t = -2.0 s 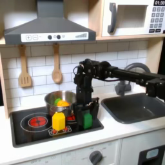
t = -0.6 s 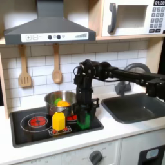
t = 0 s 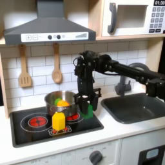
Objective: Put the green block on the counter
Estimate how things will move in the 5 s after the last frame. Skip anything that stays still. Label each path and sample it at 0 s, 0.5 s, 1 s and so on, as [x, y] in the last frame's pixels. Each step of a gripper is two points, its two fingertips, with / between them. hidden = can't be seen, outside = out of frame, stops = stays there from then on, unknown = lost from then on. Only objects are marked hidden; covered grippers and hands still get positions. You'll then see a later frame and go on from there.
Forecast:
green block: [86, 111] [97, 110] [100, 113] [102, 115] [105, 118] stops
gripper: [84, 113]/[90, 110] [97, 112]/[103, 110] [100, 114]/[106, 112] [98, 118]/[105, 116] [103, 120]/[109, 118] [103, 120]/[109, 118] [100, 121]/[112, 118] [99, 122]/[111, 119] [100, 123]/[112, 119] [100, 119]/[112, 116] [100, 119]/[112, 116]

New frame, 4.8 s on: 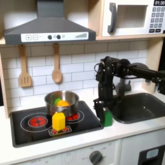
green block: [106, 118] [106, 118] [106, 118] [106, 118] [107, 118] [112, 116] [117, 113] [122, 111] [129, 115] [128, 121] [127, 122]
gripper: [100, 119]/[112, 116] [100, 119]/[112, 116] [100, 120]/[112, 117] [101, 124]/[113, 121] [103, 124]/[111, 122] [104, 123]/[110, 122] [106, 116]/[112, 115] [117, 115]/[124, 113] [126, 121]/[132, 120] [125, 127]/[130, 126] [122, 127]/[131, 125]

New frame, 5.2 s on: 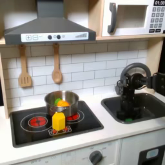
green block: [127, 122] [127, 122] [127, 122] [128, 122] [127, 118] [127, 112] [124, 106] [118, 100] [108, 99] [100, 104] [98, 106]
gripper: [121, 129]/[132, 126] [122, 128]/[133, 126] [122, 127]/[132, 125] [124, 127]/[129, 126] [124, 127]/[130, 126] [124, 118]/[129, 116] [121, 110]/[127, 109] [116, 104]/[121, 102] [105, 101]/[110, 99] [97, 108]/[102, 106] [95, 112]/[100, 110]

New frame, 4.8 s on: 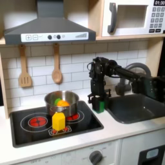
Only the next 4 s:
gripper: [95, 111]/[100, 109] [93, 115]/[102, 111] [94, 115]/[103, 111] [90, 104]/[100, 99] [89, 104]/[99, 99] [85, 114]/[96, 109] [85, 120]/[97, 114] [71, 144]/[83, 137] [71, 144]/[83, 137]

